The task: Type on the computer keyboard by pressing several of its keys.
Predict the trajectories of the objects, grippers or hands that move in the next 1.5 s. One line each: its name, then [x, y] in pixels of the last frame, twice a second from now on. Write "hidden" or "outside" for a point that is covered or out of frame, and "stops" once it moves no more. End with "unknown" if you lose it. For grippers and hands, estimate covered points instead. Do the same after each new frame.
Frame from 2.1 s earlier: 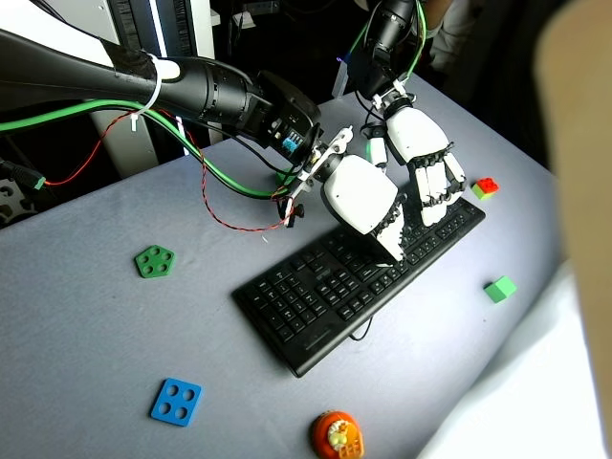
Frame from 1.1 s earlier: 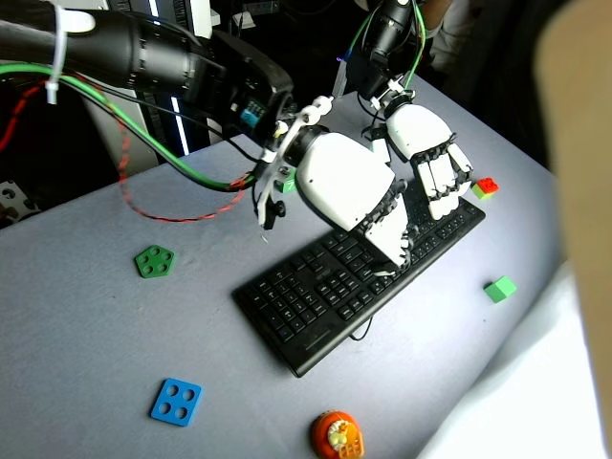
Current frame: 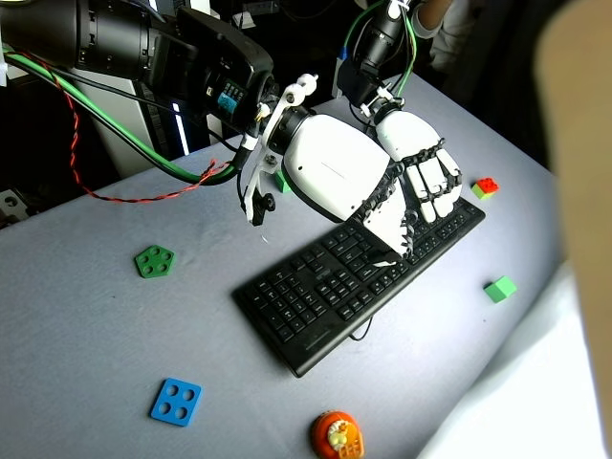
left robot hand: [370, 201] [360, 191] [347, 193] [340, 193]

